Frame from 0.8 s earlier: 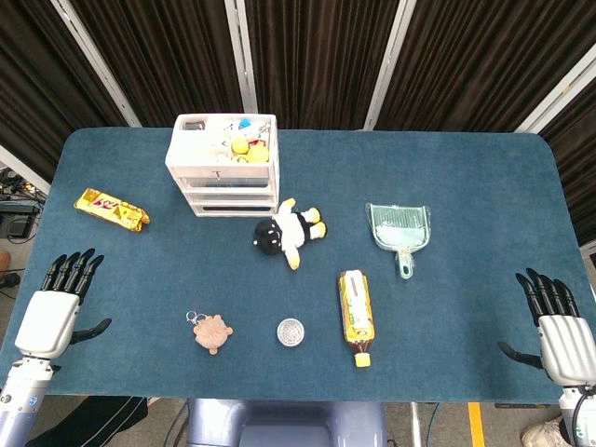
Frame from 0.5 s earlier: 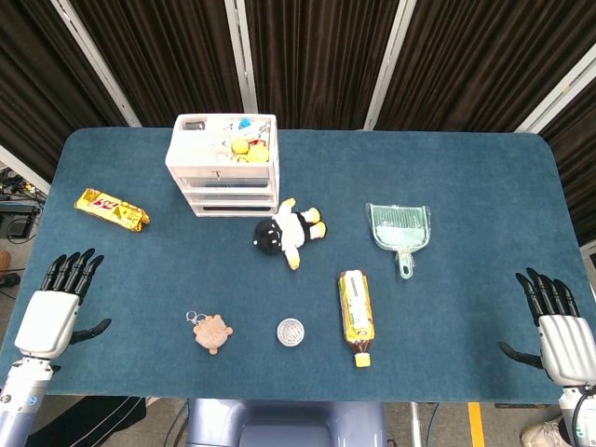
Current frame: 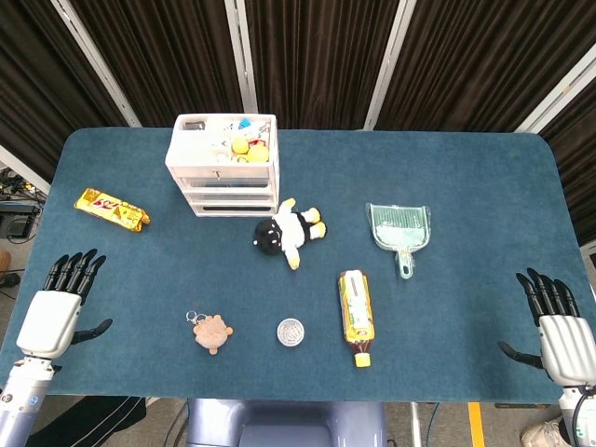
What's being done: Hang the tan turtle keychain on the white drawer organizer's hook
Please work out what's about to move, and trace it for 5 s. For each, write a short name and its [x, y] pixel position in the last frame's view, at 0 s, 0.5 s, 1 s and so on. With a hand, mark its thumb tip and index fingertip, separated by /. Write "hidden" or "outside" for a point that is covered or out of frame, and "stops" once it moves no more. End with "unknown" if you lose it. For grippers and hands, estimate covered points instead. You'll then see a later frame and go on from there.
tan turtle keychain: [211, 332] [211, 332] [211, 332] [211, 332] [211, 332] [211, 332] [211, 332] [211, 332] [209, 315] [209, 286] [211, 247]
left robot hand: [112, 320]/[104, 257] [121, 316]/[120, 253] [162, 322]/[168, 285] [185, 324]/[192, 302] [189, 323]/[194, 306] [189, 321]/[193, 308] [191, 320]/[194, 310] [192, 319]/[195, 310] [197, 297]/[200, 287] [201, 268]/[205, 259] [205, 231]/[211, 221]

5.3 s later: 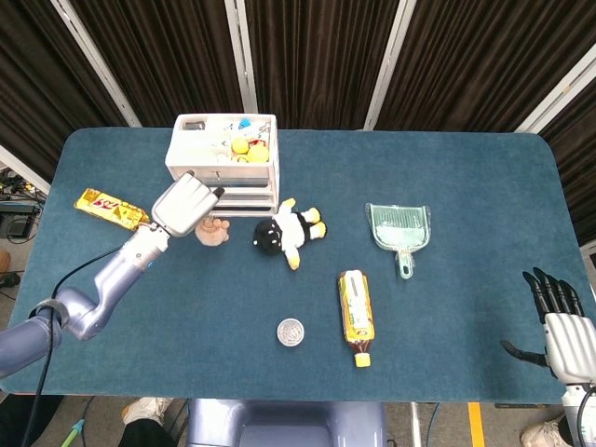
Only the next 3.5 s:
tan turtle keychain: [211, 229] [226, 210] [230, 202] [225, 202] [220, 204] [222, 204] stops
left robot hand: [209, 210]/[216, 199] [219, 190]/[229, 179] [222, 184]/[233, 171] [219, 183]/[229, 171] [216, 183]/[225, 172] [216, 185]/[225, 173] [217, 190]/[228, 172] [217, 196]/[232, 167]

